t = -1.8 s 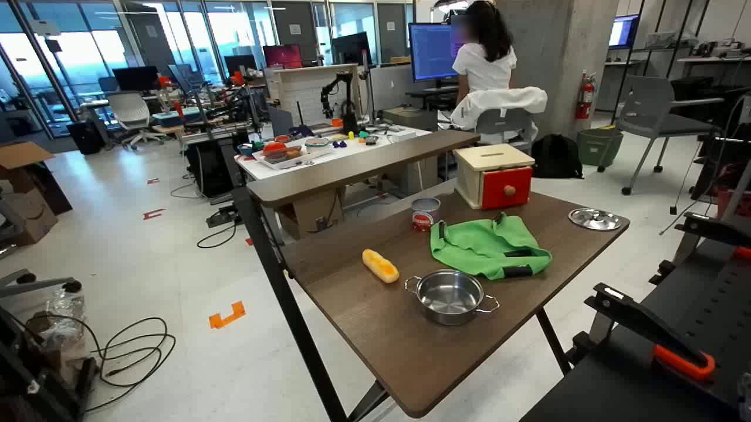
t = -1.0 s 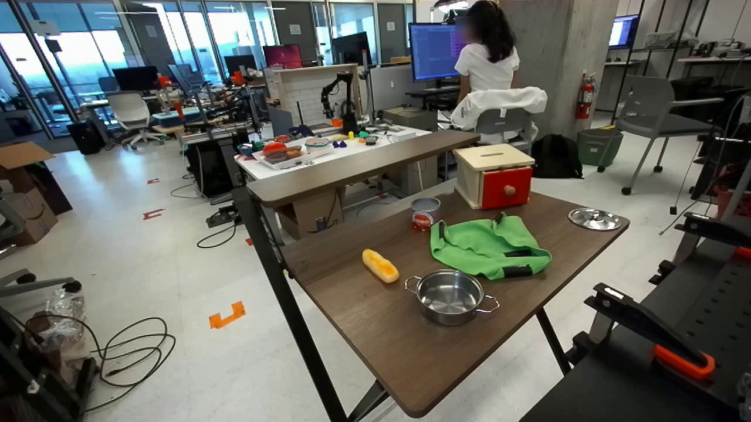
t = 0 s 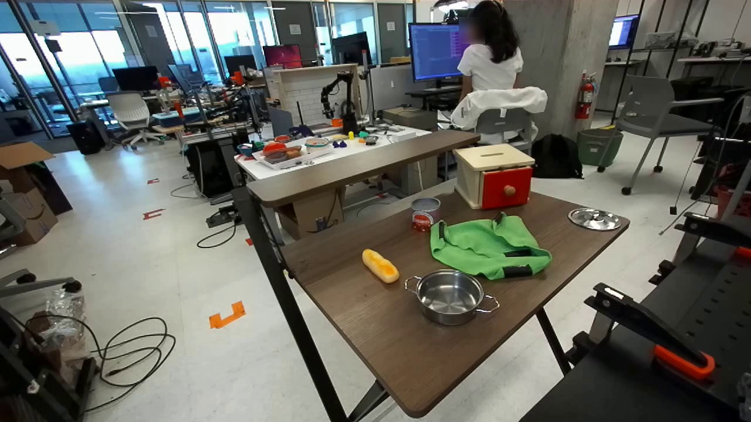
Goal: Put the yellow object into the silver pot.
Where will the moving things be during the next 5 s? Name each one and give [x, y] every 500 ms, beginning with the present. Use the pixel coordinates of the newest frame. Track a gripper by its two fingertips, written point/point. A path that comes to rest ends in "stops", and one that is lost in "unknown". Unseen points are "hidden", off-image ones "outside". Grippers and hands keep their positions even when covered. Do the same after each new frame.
gripper: outside [646, 31]/[624, 30] [572, 132]/[538, 149] [509, 190]/[470, 210] [441, 220]/[399, 237] [415, 243]/[373, 257] [396, 257]/[366, 268] [387, 260]/[377, 264] [403, 260]/[372, 274] [413, 271]/[374, 291] [400, 276]/[382, 285]

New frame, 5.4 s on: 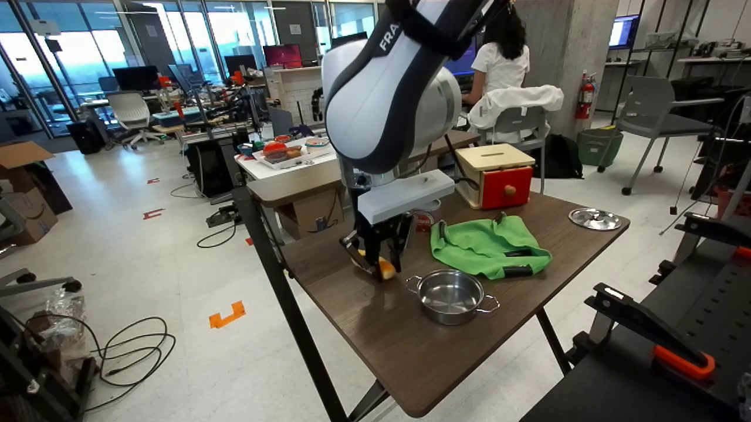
yellow bread roll: [374, 264] [372, 221] [432, 228] [468, 250] [471, 258] [455, 268] [441, 271] [427, 273] [420, 271] [422, 277] [434, 284]
gripper: [396, 269]/[380, 278] [396, 225]/[380, 234] [463, 225]/[451, 239] [502, 249]/[493, 266] [500, 256]/[491, 272] [483, 267]/[474, 283] [465, 269]/[454, 285] [453, 272]/[443, 288] [447, 269]/[435, 285] [449, 278]/[437, 293] [462, 283]/[449, 299]

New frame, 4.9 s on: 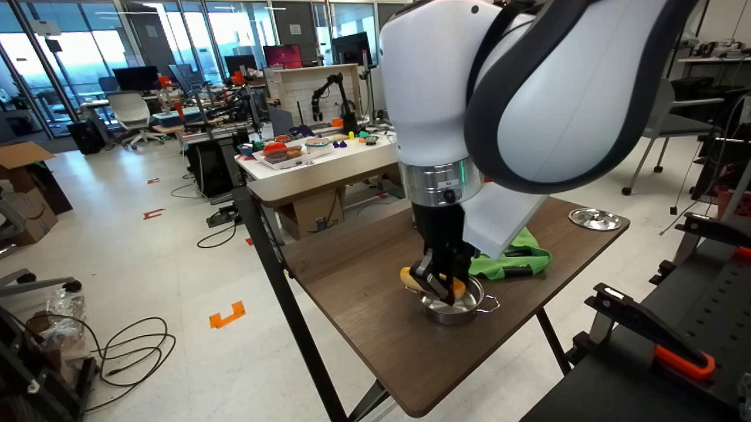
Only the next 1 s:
gripper: [460, 283]/[448, 299] [473, 272]/[447, 306] [462, 238]/[429, 271]

